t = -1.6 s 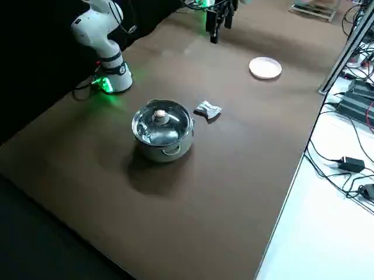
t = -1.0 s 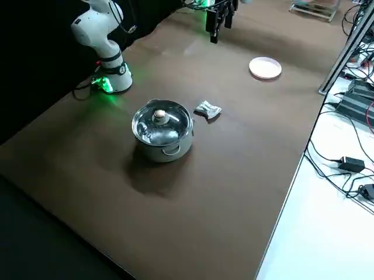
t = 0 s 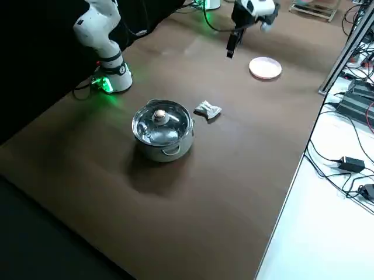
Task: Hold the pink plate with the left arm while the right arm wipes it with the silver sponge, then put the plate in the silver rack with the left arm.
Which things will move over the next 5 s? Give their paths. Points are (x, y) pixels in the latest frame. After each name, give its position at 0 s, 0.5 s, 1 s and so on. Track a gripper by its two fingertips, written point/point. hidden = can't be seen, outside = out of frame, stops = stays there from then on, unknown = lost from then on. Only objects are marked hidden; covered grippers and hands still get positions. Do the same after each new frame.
silver sponge: (208, 110) (208, 110) (208, 110) (208, 110) (208, 110) (207, 108) (207, 105) (206, 102) (210, 99) (215, 94) (221, 89)
left gripper: (230, 57)/(239, 43) (219, 80)/(228, 67) (209, 103)/(217, 91) (206, 108)/(213, 99) (205, 112)/(209, 105) (205, 110)/(208, 105) (205, 107)/(208, 103) (205, 104)/(208, 101) (210, 100)/(213, 97) (215, 95)/(218, 92) (221, 89)/(223, 87)
right gripper: outside outside (288, 22)/(293, 17) (283, 33)/(288, 30) (277, 47)/(282, 44) (273, 53)/(278, 50) (271, 57)/(275, 54) (269, 60)/(272, 57) (269, 60)/(271, 58) (268, 61)/(270, 59) (266, 61)/(268, 59)

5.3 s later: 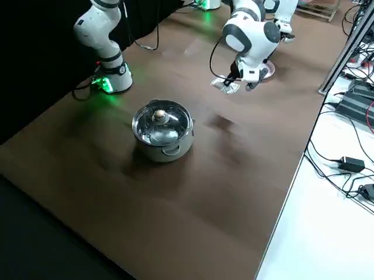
silver sponge: (225, 86) (238, 79) (250, 73) (260, 68) (258, 69) (257, 68) (256, 67) (257, 68) (258, 69) (260, 70) (251, 74)
left gripper: (225, 86)/(227, 83) (236, 79)/(239, 77) (248, 73)/(250, 70) (257, 68)/(259, 65) (255, 68)/(257, 66) (254, 68)/(257, 65) (254, 67)/(256, 65) (254, 68)/(256, 65) (255, 69)/(257, 66) (256, 70)/(258, 68) (248, 75)/(250, 72)

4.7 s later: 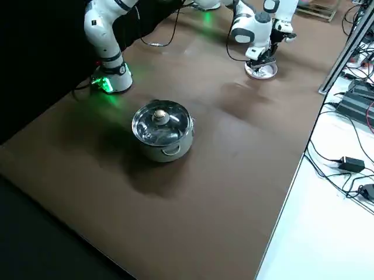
pink plate: (261, 69) (266, 65) (272, 62) (279, 54) (290, 37) (301, 21) (307, 10) hidden hidden hidden hidden
silver sponge: (261, 71) (242, 77) (223, 84) (210, 91) (207, 99) (204, 106) (202, 111) stops
left gripper: (257, 71)/(259, 68) (240, 78)/(242, 76) (223, 86)/(225, 83) (212, 92)/(214, 88) (215, 92)/(214, 88) (217, 93)/(213, 89) (218, 84)/(216, 78) (218, 61)/(222, 52) (217, 39)/(228, 25) (213, 35)/(226, 20) (209, 38)/(222, 22)
right gripper: (266, 61)/(268, 59) (271, 58)/(273, 56) (276, 56)/(277, 53) (282, 48)/(284, 46) (293, 32)/(295, 29) (303, 15)/(305, 13) (310, 5)/(311, 3) outside outside outside outside

